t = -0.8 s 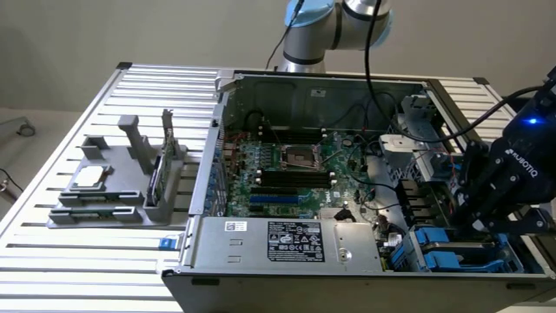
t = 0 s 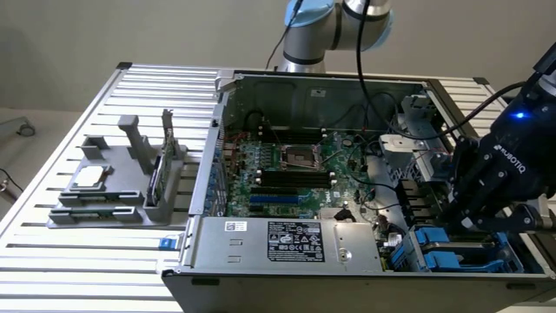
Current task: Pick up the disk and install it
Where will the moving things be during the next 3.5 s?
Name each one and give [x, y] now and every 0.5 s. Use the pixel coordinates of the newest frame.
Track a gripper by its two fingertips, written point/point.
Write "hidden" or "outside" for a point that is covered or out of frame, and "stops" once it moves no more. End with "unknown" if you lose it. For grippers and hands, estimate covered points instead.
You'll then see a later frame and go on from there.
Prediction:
black Robotiq gripper: [445, 230]/[439, 216] [442, 228]/[436, 213] [439, 225]/[433, 210] [436, 222]/[431, 207] [436, 220]/[431, 205] [436, 218]/[430, 203] [435, 215]/[430, 201] [435, 213]/[430, 199]

